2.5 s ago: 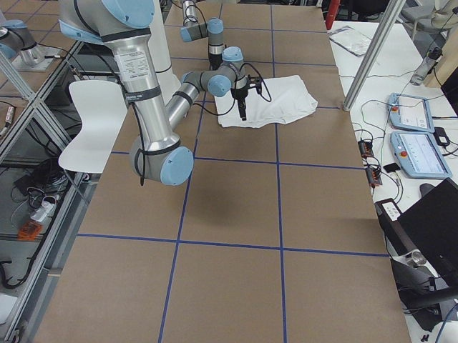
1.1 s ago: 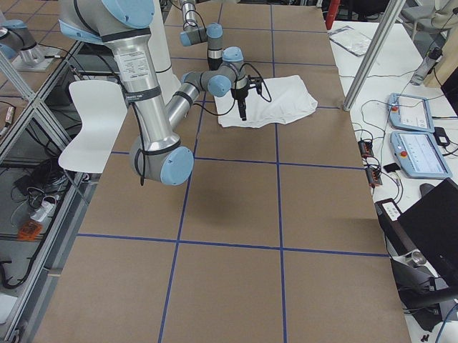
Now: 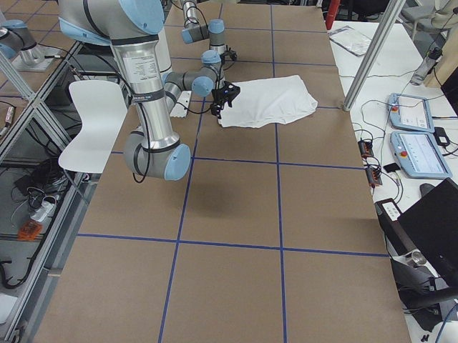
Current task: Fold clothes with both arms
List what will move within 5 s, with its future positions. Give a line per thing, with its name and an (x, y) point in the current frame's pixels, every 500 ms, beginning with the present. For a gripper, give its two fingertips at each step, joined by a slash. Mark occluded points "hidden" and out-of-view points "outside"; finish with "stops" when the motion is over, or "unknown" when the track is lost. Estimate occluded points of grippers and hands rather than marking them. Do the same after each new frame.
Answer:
white cloth garment: (266, 101) (266, 101) (266, 101) (266, 101) (266, 101) (265, 101) (259, 100) (252, 99) (246, 98) (251, 98) (257, 98)
robot's left gripper: (220, 88)/(220, 88) (220, 87)/(220, 87) (220, 87)/(220, 87) (220, 86)/(220, 87) (220, 86)/(220, 86) (219, 86)/(219, 86) (218, 81)/(218, 81) (212, 67)/(212, 67) (215, 58)/(215, 58) (235, 57)/(235, 58) (256, 59)/(256, 59)
robot's right gripper: (228, 109)/(218, 119) (223, 116)/(211, 123) (225, 114)/(213, 121) (227, 114)/(216, 120) (227, 114)/(217, 119) (223, 116)/(222, 117) (223, 110)/(222, 111) (210, 96)/(209, 97) (206, 88)/(206, 89) (224, 87)/(224, 88) (252, 90)/(252, 90)

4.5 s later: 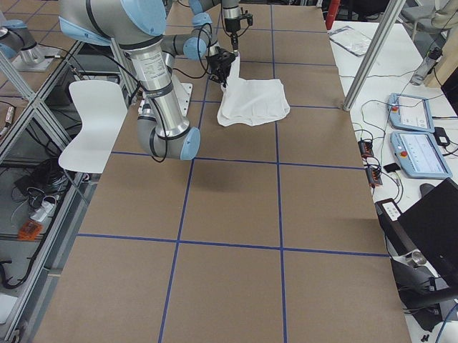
white cloth garment: (252, 98) (257, 98) (261, 98) (263, 98) stops
robot's left gripper: (237, 57)/(237, 58) (258, 60)/(258, 60) (276, 70)/(276, 70) (284, 77)/(284, 77) (287, 80)/(287, 80) (287, 79)/(288, 80) (288, 73)/(287, 76) (283, 68)/(281, 76) (282, 56)/(278, 63) (289, 26)/(282, 33) (285, 3)/(278, 10)
robot's right gripper: (227, 87)/(227, 87) (254, 90)/(254, 90) (272, 97)/(271, 97) (277, 100)/(276, 101) (278, 102)/(278, 102) (280, 103)/(280, 103) (286, 100)/(281, 106) (289, 103)/(284, 114) (289, 120)/(288, 133) (283, 148)/(288, 163) (265, 189)/(272, 210)

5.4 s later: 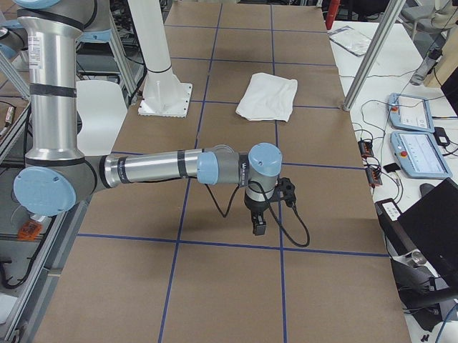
robot's right gripper: (249, 209)/(254, 233) (241, 215)/(244, 240) stops

